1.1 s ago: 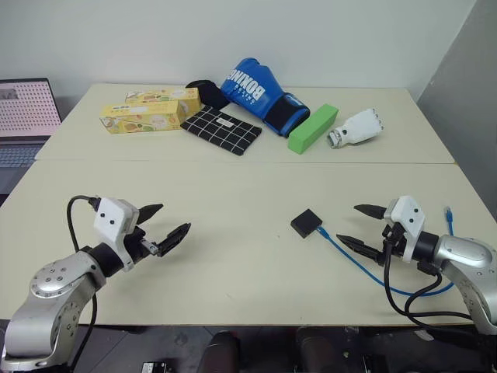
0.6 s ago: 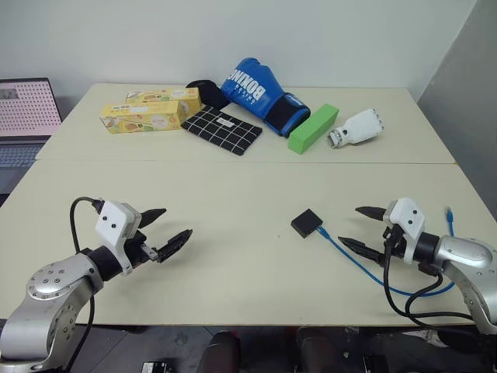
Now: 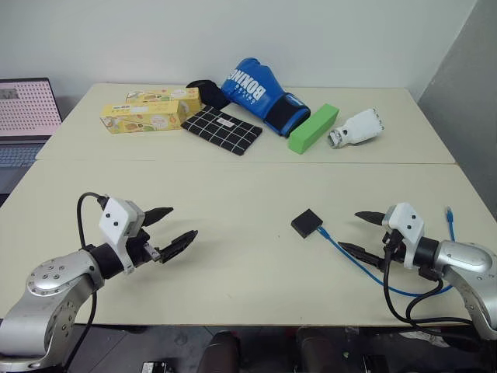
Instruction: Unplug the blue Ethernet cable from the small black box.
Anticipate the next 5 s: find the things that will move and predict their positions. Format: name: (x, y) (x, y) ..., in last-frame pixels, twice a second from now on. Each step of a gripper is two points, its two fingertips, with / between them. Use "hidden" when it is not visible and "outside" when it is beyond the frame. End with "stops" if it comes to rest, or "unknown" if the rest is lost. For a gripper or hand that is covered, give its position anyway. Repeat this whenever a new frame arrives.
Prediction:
small black box: (307, 223) (307, 223) (307, 223) (307, 223) (297, 213) (249, 209) (237, 213) (235, 214) (235, 216) (239, 224) (239, 229)
blue Ethernet cable: (403, 292) (403, 292) (404, 292) (405, 292) (403, 277) (360, 233) (350, 229) (348, 228) (350, 231) (354, 234) (355, 234)
left gripper: (173, 208)/(198, 231) (198, 218)/(213, 251) (212, 221)/(222, 260) (221, 225)/(228, 267) (216, 211)/(228, 242) (229, 202)/(240, 223) (237, 201)/(244, 217) (240, 209)/(242, 212) (241, 211)/(242, 215) (245, 221)/(246, 226) (246, 227)/(246, 232)
right gripper: (354, 214)/(338, 242) (347, 223)/(331, 251) (333, 226)/(321, 244) (323, 227)/(317, 234) (313, 211)/(309, 216) (262, 194)/(262, 201) (250, 196)/(250, 204) (247, 196)/(248, 204) (260, 192)/(261, 218) (262, 194)/(257, 226) (256, 202)/(248, 229)

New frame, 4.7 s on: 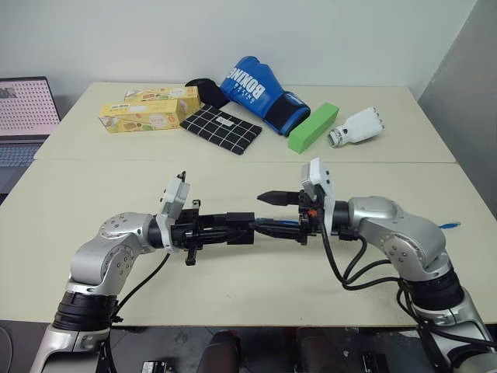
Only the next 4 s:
small black box: (241, 228) (239, 229) (238, 229) (238, 231) (233, 237) (223, 220) (183, 182) (164, 186) (159, 190)
blue Ethernet cable: (356, 235) (355, 234) (355, 234) (355, 235) (365, 237) (381, 240) (387, 239) stops
left gripper: (247, 226)/(248, 232) (245, 227)/(246, 232) (244, 228)/(245, 232) (244, 230)/(245, 234) (239, 235)/(240, 240) (229, 217)/(230, 221) (184, 177)/(190, 181) (162, 181)/(171, 183) (153, 194)/(179, 197)
right gripper: (257, 197)/(248, 225) (255, 205)/(248, 231) (254, 213)/(250, 229) (254, 221)/(252, 227) (266, 221)/(264, 226) (291, 198)/(289, 203) (299, 175)/(288, 192) (261, 183)/(252, 210) (254, 186)/(245, 214)

